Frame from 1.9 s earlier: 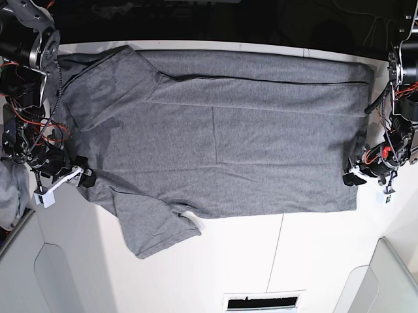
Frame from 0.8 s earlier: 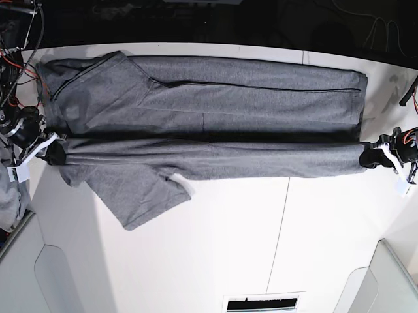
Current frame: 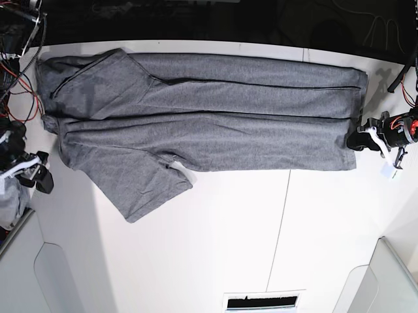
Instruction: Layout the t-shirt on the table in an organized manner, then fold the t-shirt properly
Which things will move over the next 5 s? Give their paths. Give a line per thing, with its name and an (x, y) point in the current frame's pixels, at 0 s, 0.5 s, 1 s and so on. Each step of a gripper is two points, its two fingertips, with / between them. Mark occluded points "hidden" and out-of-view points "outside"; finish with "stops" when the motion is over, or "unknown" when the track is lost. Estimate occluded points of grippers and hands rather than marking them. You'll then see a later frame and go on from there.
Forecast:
grey t-shirt: (195, 121) (195, 121) (195, 121) (198, 119) (203, 106) (201, 98) (200, 95) (200, 95) (200, 95) (196, 95) (192, 102)
robot's left gripper: (346, 148)/(345, 148) (346, 146)/(345, 146) (346, 146)/(345, 146) (342, 151)/(341, 151) (358, 137)/(357, 136) (360, 115)/(355, 112) (387, 139)/(378, 136) (371, 110)/(357, 110) (364, 106)/(350, 106) (338, 99)/(331, 98) (352, 135)/(350, 134)
robot's right gripper: (50, 196)/(36, 191) (92, 189)/(76, 185) (112, 192)/(110, 192) (102, 198)/(102, 198) (89, 151)/(88, 151) (91, 103)/(80, 108) (79, 134)/(65, 137) (100, 104)/(100, 104) (102, 106)/(102, 106) stops

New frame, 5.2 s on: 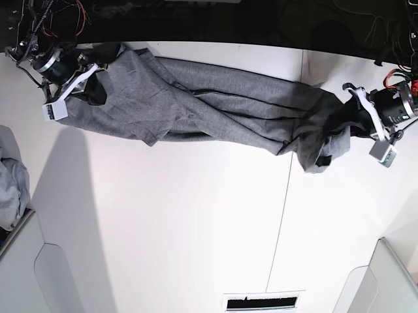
grey t-shirt: (191, 104) (174, 102) (168, 99) (168, 99) (163, 101) (153, 105) (161, 112) (182, 112) (188, 109) (188, 109) (190, 113)
robot's left gripper: (322, 133)/(320, 131) (235, 125)/(232, 122) (196, 104)/(181, 87) (192, 118)/(178, 99) (279, 161)/(262, 146) (301, 142)/(285, 132) (242, 92)/(227, 81) (238, 90)/(223, 77) (283, 115)/(267, 106) (256, 128)/(255, 127) (209, 71)/(208, 70)
robot's right gripper: (103, 108)/(103, 108) (103, 108)/(103, 108) (96, 135)/(81, 136) (54, 106)/(39, 102) (97, 106)/(81, 103) (76, 118)/(74, 117) (66, 159)/(64, 159) (202, 148)/(197, 150) (263, 144)/(242, 156) (175, 209)/(175, 209) (185, 195)/(185, 195)

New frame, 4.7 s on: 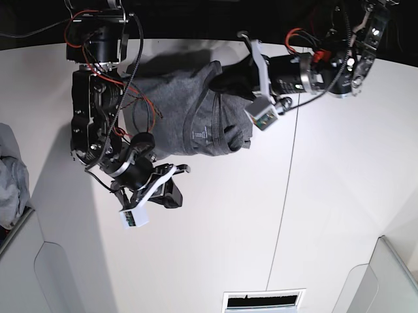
grey t-shirt: (188, 109) (191, 115) (221, 124) (221, 123) (218, 123) (215, 125) (217, 127) (226, 126) (234, 124) stops
robot's left gripper: (203, 81)/(203, 80) (227, 102)/(227, 102) (246, 164)/(246, 164) (266, 174)/(265, 173) (230, 111)/(230, 110) (227, 129)/(226, 129) (282, 109)/(282, 108) (310, 45)/(310, 45) (316, 16)/(316, 16) outside outside
robot's right gripper: (179, 211)/(179, 211) (174, 173)/(174, 173) (192, 133)/(192, 133) (184, 179)/(184, 179) (214, 162)/(214, 162) (216, 186)/(216, 186) (164, 167)/(164, 167) (182, 115)/(182, 115) (189, 109)/(189, 110) (153, 3)/(153, 4) outside

